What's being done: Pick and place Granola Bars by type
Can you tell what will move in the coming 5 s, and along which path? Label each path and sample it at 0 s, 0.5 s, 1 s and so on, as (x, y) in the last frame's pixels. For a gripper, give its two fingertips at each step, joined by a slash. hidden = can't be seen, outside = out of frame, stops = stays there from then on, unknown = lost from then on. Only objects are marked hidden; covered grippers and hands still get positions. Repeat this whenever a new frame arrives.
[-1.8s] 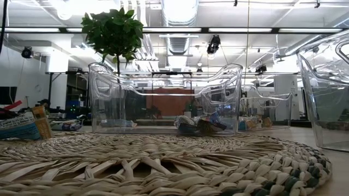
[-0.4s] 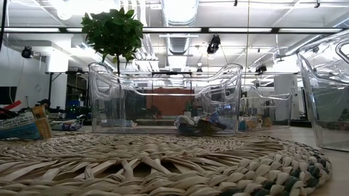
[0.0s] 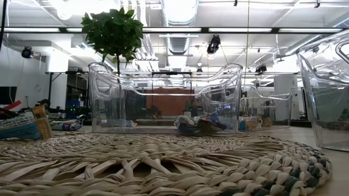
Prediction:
green and red granola bar: hidden hidden hidden hidden hidden hidden (344, 15) hidden (344, 102) (342, 111) (341, 119)

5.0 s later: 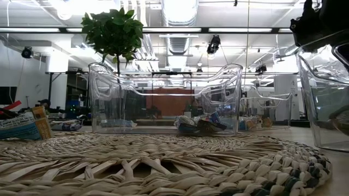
green and red granola bar: (341, 119) (341, 120) (335, 121) stops
robot's left gripper: outside outside outside outside outside (107, 14)/(111, 6) (84, 54)/(84, 59) (75, 94)/(67, 100) (85, 101)/(72, 102) (83, 118)/(69, 120) (77, 126)/(65, 129)
robot's right gripper: outside (344, 97)/outside (271, 54)/(277, 60) (254, 44)/(260, 50) (250, 39)/(257, 47) (241, 14)/(248, 25) outside outside/(224, 0) outside/(226, 3) stops

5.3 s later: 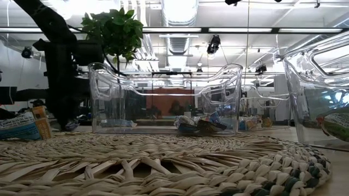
dark blue and silver granola bar: (65, 125) (85, 97) (115, 57) (124, 25) (132, 8) (154, 17) (158, 39) (160, 66) (162, 95) (167, 113) (169, 122)
robot's left gripper: (74, 126)/(72, 126) (101, 96)/(101, 96) (126, 52)/(126, 52) (133, 20)/(133, 20) (139, 1)/(139, 1) (161, 10)/(161, 10) (169, 29)/(169, 29) (167, 62)/(167, 62) (169, 81)/(169, 81) (174, 97)/(174, 97) (173, 97)/(179, 95)
robot's right gripper: outside/(226, 3) outside outside outside outside outside outside outside stops

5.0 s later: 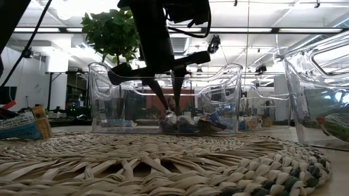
robot's left gripper: (173, 97)/(179, 95) (170, 82)/(182, 77) (168, 59)/(186, 50) (155, 48)/(162, 45) (130, 50)/(126, 53) (109, 73)/(99, 80) (108, 95)/(100, 104) (112, 99)/(107, 108) (113, 110)/(110, 118) (115, 115)/(112, 124) (115, 116)/(113, 124)

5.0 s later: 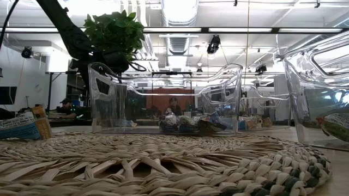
light blue and orange granola bar: (118, 124) (118, 123) (119, 120) (116, 100) (112, 74) (117, 37) hidden hidden hidden hidden hidden
robot's left gripper: (115, 116)/(113, 124) (114, 119)/(113, 121) (114, 119)/(114, 119) (110, 99)/(110, 99) (102, 78)/(102, 78) (108, 43)/(108, 43) outside outside outside outside outside

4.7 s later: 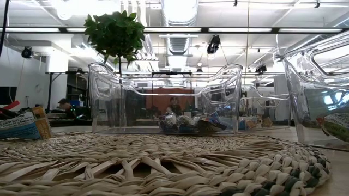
light blue and orange granola bar: hidden hidden hidden (227, 1) (232, 31) (245, 78) (252, 107) (248, 118) (248, 121) stops
robot's right gripper: outside outside outside outside (223, 25)/(223, 25) (234, 74)/(234, 74) (240, 103)/(241, 103) (239, 116)/(240, 116) (227, 86)/(230, 88) (202, 8)/(204, 19) outside

